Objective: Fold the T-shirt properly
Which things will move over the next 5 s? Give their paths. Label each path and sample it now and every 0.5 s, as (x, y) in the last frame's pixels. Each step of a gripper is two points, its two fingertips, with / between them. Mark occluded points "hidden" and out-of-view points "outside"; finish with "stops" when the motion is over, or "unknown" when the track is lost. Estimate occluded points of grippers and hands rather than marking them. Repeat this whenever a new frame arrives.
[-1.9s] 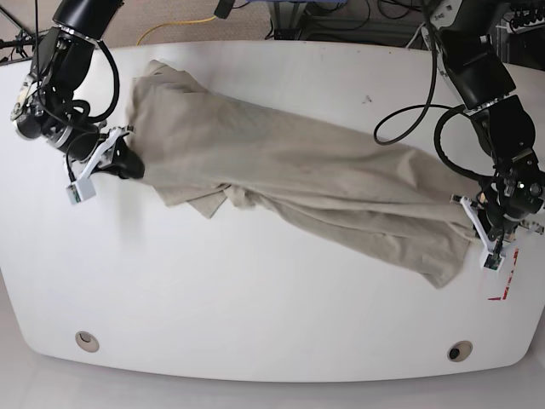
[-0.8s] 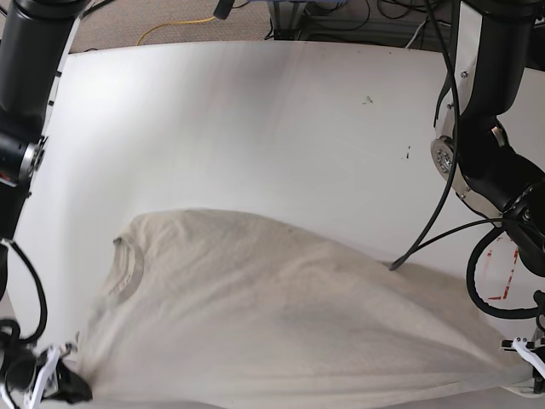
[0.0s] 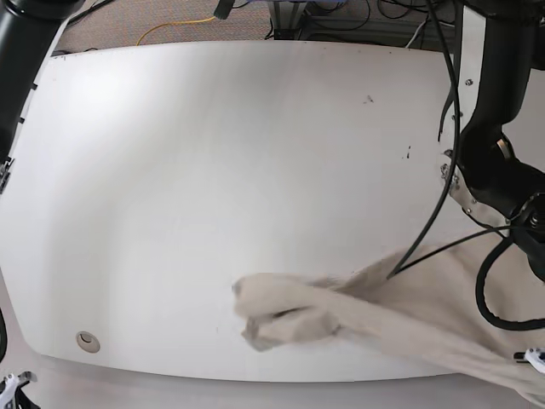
beige T-shirt: (409, 312) (388, 285) (404, 261) (418, 241) (429, 224) (441, 208) (443, 204) (443, 204) (438, 204) (400, 205) (330, 208)
robot's left gripper: outside (523, 309)/(522, 309) outside outside outside outside outside outside outside outside (521, 189)/(520, 188)
robot's right gripper: outside (95, 326)/(93, 327) (173, 268)/(150, 279) (249, 271)/(223, 286) (310, 226)/(288, 249) (345, 226)/(324, 249) (344, 229)/(324, 247) (348, 228)/(338, 236) (344, 225)/(343, 226) (274, 218)/(274, 218) (162, 203)/(161, 203)

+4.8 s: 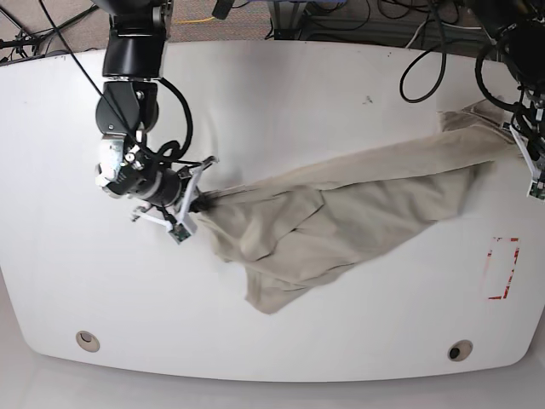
beige T-shirt: (345, 206) (307, 211) (294, 231) (306, 273) (301, 330) (290, 342) (297, 340) (295, 304) (290, 261) (291, 224) (293, 190)
robot's left gripper: (543, 172)/(543, 171) (491, 220)/(491, 220) (467, 306)/(466, 305) (499, 384)/(497, 383) outside outside outside (515, 383)/(514, 383) (496, 301)/(495, 300) (491, 198)/(490, 198) (496, 124)/(495, 124)
robot's right gripper: (205, 211)/(204, 212) (130, 197)/(130, 197) (103, 262)/(102, 262) (96, 341)/(95, 341) outside outside outside (65, 406)/(64, 406) (94, 299)/(93, 300) (114, 210)/(113, 210) (120, 141)/(119, 141)

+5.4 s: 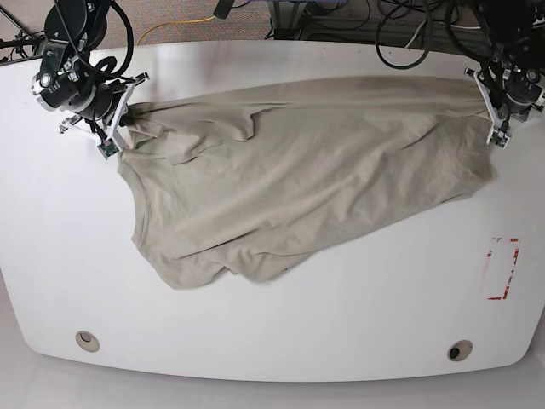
beige T-shirt: (293, 174) (291, 191) (290, 192) (290, 193) (290, 193) (290, 193) (291, 194) (290, 193) (291, 161) (295, 137) (295, 137)
robot's left gripper: (505, 119)/(504, 119) (509, 151)/(508, 151) (500, 155)/(499, 155) (501, 166)/(476, 158) (537, 193)/(501, 188) (511, 156)/(476, 151) (497, 146)/(463, 143) (481, 149)/(480, 149) (505, 132)/(504, 132) (516, 120)/(514, 119) (536, 148)/(503, 140)
robot's right gripper: (127, 124)/(126, 124) (128, 167)/(127, 168) (136, 189)/(135, 189) (139, 196)/(113, 202) (125, 163)/(97, 170) (140, 158)/(113, 164) (148, 166)/(123, 168) (136, 156)/(133, 156) (135, 111)/(133, 111) (142, 82)/(138, 83) (145, 101)/(116, 108)

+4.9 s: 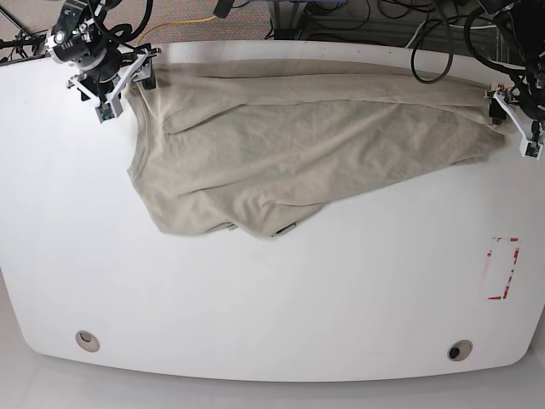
beige T-shirt: (295, 137) (295, 137) (295, 137) (298, 140) (301, 143) (306, 147) (312, 149) (313, 150) (315, 151) (314, 157) (312, 167)
robot's left gripper: (534, 140)/(501, 132) (532, 190)/(498, 185) (492, 175)/(469, 173) (481, 175)/(479, 175) (489, 196)/(488, 196) (488, 215)/(487, 215) (495, 246)/(494, 246) (488, 256)/(487, 255) (489, 252)/(488, 252) (491, 254)/(490, 254) (491, 258)/(490, 258)
robot's right gripper: (149, 91)/(120, 99) (136, 133)/(107, 140) (127, 149)/(98, 156) (128, 147)/(99, 154) (128, 147)/(99, 154) (129, 146)/(99, 152) (128, 148)/(99, 155) (118, 187)/(92, 189) (141, 233)/(119, 232) (182, 229)/(160, 227) (184, 226)/(182, 226)

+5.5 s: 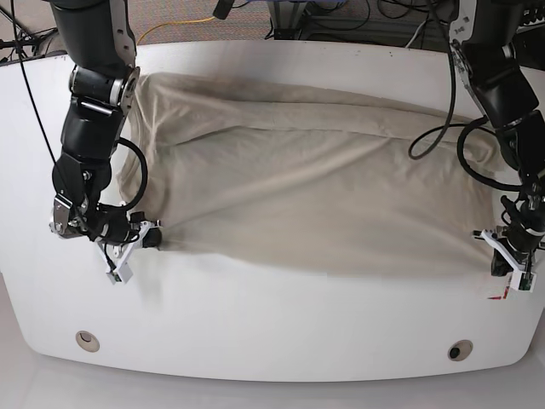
beige T-shirt: (311, 176) (309, 172) (307, 167) (310, 159) (313, 152) (317, 144) (313, 143) (311, 144) (309, 148) (317, 153) (324, 154)
robot's left gripper: (500, 279)/(499, 279) (502, 277)/(501, 277) (499, 249)/(498, 249) (509, 212)/(508, 212) (520, 182)/(519, 182) (512, 159)/(512, 159) (520, 154)/(494, 145) (524, 190)/(489, 182) (491, 159)/(465, 155) (488, 148)/(462, 143) (500, 132)/(473, 128)
robot's right gripper: (157, 242)/(155, 243) (138, 256)/(137, 256) (138, 218)/(136, 219) (137, 180)/(135, 181) (139, 152)/(137, 152) (144, 132)/(140, 133) (125, 118)/(95, 126) (158, 142)/(135, 151) (171, 121)/(163, 124) (162, 165)/(154, 168) (170, 203)/(146, 213)

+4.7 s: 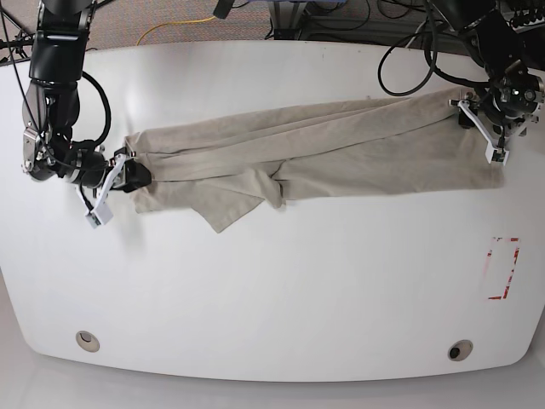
robot's left gripper: (494, 138)/(468, 133) (499, 132)/(473, 128) (499, 133)/(473, 128) (499, 133)/(473, 128) (496, 140)/(469, 135) (487, 144)/(460, 137) (487, 144)/(460, 137) (487, 157)/(460, 150) (513, 164)/(474, 164) (532, 133)/(496, 140) (499, 138)/(465, 142)
robot's right gripper: (150, 183)/(142, 186) (195, 210)/(169, 224) (219, 219)/(193, 231) (247, 220)/(228, 229) (228, 226)/(227, 227) (189, 206)/(188, 206) (177, 178)/(176, 178) (194, 182)/(155, 198) (212, 160)/(198, 166) (214, 159)/(201, 164) (213, 156)/(199, 161)

